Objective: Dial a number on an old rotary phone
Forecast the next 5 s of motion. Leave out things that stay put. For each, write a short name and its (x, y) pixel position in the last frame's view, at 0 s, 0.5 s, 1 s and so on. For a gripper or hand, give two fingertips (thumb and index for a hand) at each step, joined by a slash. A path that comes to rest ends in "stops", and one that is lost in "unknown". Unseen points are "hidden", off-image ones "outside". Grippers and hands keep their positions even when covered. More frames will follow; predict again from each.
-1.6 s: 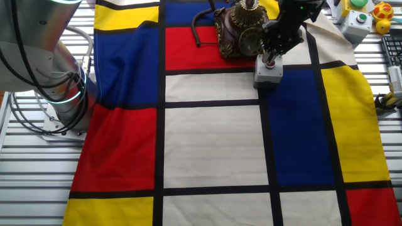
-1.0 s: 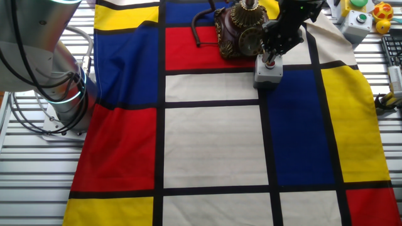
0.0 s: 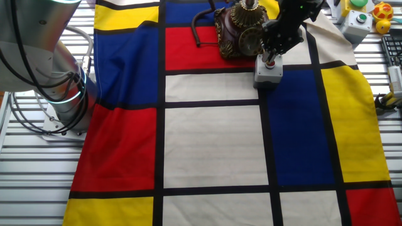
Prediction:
grey box with red button: (268, 72) (268, 72) (268, 72) (267, 74) (265, 79) (264, 85) stops
short wooden stick: (271, 55) (271, 55) (271, 54) (271, 53) (271, 53) (271, 53) (271, 53) (270, 54) (269, 54) (268, 52) (267, 48)
human hand: outside outside (308, 55)/(292, 52) (302, 60)/(284, 59) (310, 63)/(294, 66) (323, 67)/(307, 73) (373, 60)/(360, 65) outside outside outside outside

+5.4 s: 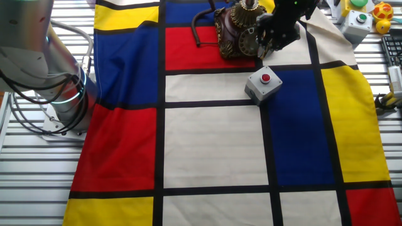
short wooden stick: (266, 49) (263, 49) (257, 46) (254, 46) (253, 45) (254, 45) (256, 45) (257, 45) (258, 45) (259, 45) (262, 45)
gripper: (260, 58)/(263, 59) (258, 58)/(260, 58) (251, 56)/(254, 56) (250, 55)/(252, 55) (250, 55)/(252, 55) (250, 55)/(253, 56) (253, 54)/(255, 54) (254, 55)/(256, 55) (255, 55)/(257, 55) stops

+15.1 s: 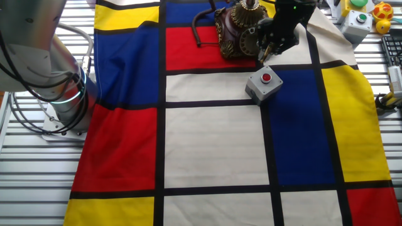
short wooden stick: (266, 53) (266, 49) (265, 52) (263, 55) (260, 61) (260, 63) (259, 66) (257, 68) stops
gripper: (262, 61)/(264, 62) (261, 57)/(263, 58) (260, 61)/(262, 62) (258, 63)/(260, 64) (256, 69)/(258, 71) (256, 70)/(258, 72) (256, 72)/(258, 74) (253, 75)/(254, 77) stops

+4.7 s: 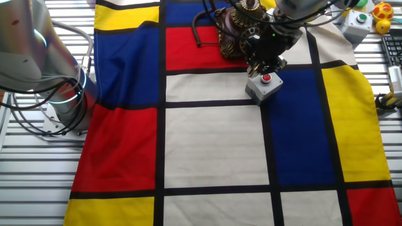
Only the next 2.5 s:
short wooden stick: (254, 69) (254, 69) (254, 68) (255, 68) (253, 67) (233, 69)

